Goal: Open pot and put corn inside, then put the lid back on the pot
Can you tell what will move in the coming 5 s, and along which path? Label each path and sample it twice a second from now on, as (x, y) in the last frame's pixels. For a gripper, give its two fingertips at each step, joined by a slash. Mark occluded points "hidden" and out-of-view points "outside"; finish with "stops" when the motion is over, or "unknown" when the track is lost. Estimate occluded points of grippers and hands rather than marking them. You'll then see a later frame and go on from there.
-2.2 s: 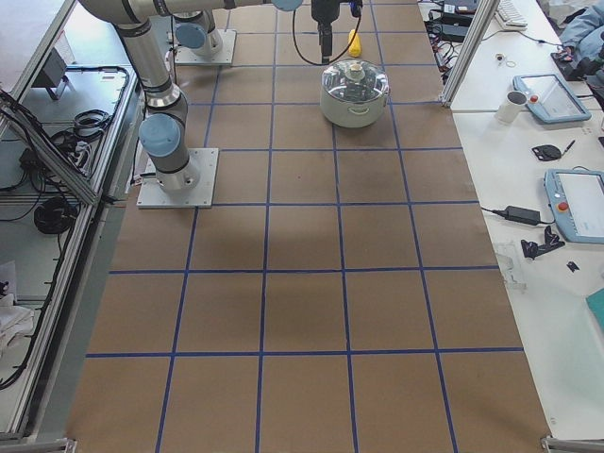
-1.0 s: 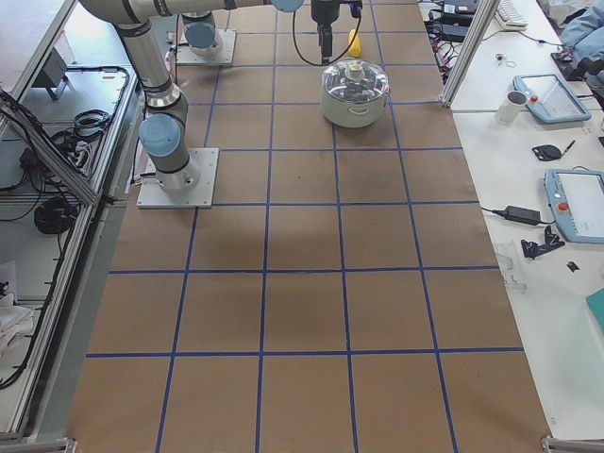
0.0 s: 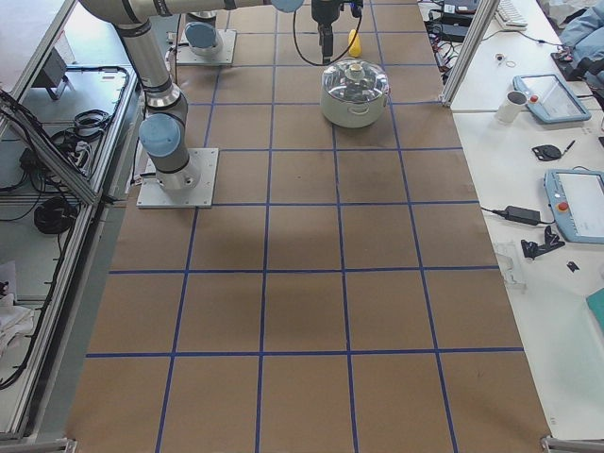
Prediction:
glass pot lid: (355, 80) (355, 80) (355, 80) (355, 80) (355, 80) (355, 80) (355, 80) (355, 80) (355, 75) (351, 72) (341, 75)
robot's left gripper: (358, 8)/(341, 15) (361, 22)/(344, 27) (363, 30)/(345, 35) (363, 36)/(346, 40) (362, 41)/(345, 44) (359, 43)/(348, 45) (360, 30)/(351, 31) (361, 12)/(354, 14) (362, 5)/(355, 8) (365, 8)/(357, 10) (360, 28)/(352, 32)
robot's right gripper: (324, 49)/(327, 66) (339, 50)/(343, 68) (361, 55)/(364, 72) (364, 61)/(364, 78) (363, 66)/(363, 82) (360, 67)/(360, 81) (359, 67)/(358, 80) (361, 69)/(361, 77) (362, 66)/(362, 74) (359, 50)/(359, 58) (347, 52)/(348, 61)

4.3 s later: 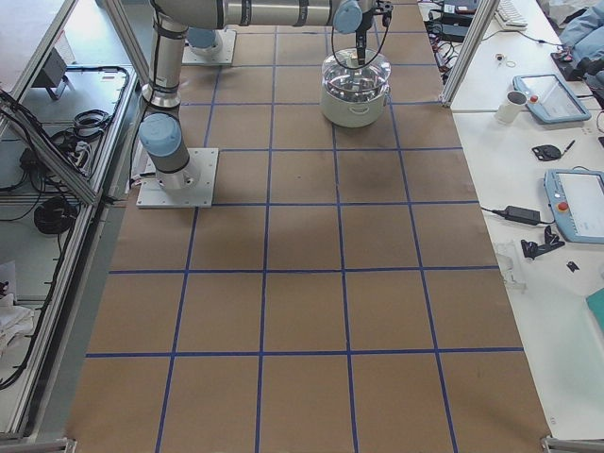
glass pot lid: (356, 71) (346, 73) (336, 76) (330, 77) (330, 77) (329, 77) (330, 76) (332, 76) (339, 75) (345, 74) (351, 73)
yellow corn cob: hidden hidden (356, 46) (355, 53) (354, 67) (352, 81) (352, 87) stops
robot's left gripper: (364, 5)/(356, 8) (364, 17)/(356, 21) (357, 40)/(349, 44) (359, 60)/(350, 64) (356, 76)/(348, 79) (355, 77)/(346, 81) (359, 63)/(338, 72) (354, 30)/(333, 40) (351, 11)/(336, 21) outside/(334, 4) outside
robot's right gripper: (362, 58)/(362, 66) (352, 47)/(352, 56) (342, 58)/(343, 68) (338, 61)/(339, 71) (337, 60)/(338, 70) (337, 60)/(338, 70) (337, 60)/(338, 70) (341, 60)/(342, 70) (354, 56)/(355, 65) (354, 56)/(355, 64) (356, 62)/(357, 70)

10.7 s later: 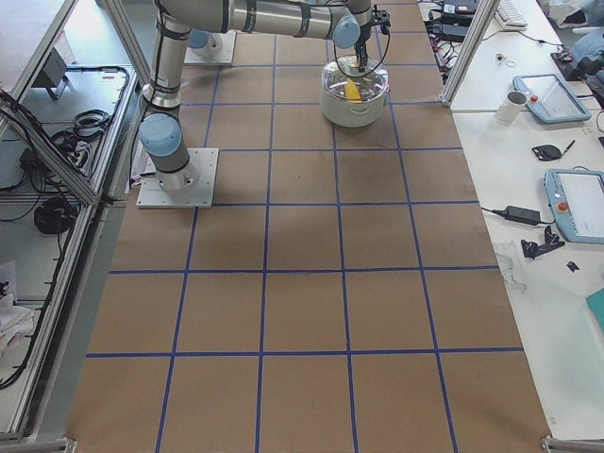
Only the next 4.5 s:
robot's right gripper: (360, 66)/(362, 74) (360, 68)/(362, 75) (360, 68)/(362, 76) (361, 68)/(363, 75) (360, 70)/(362, 77) (360, 70)/(362, 78) (360, 59)/(365, 76) (351, 64)/(356, 82) (328, 63)/(330, 82) (320, 60)/(323, 79)

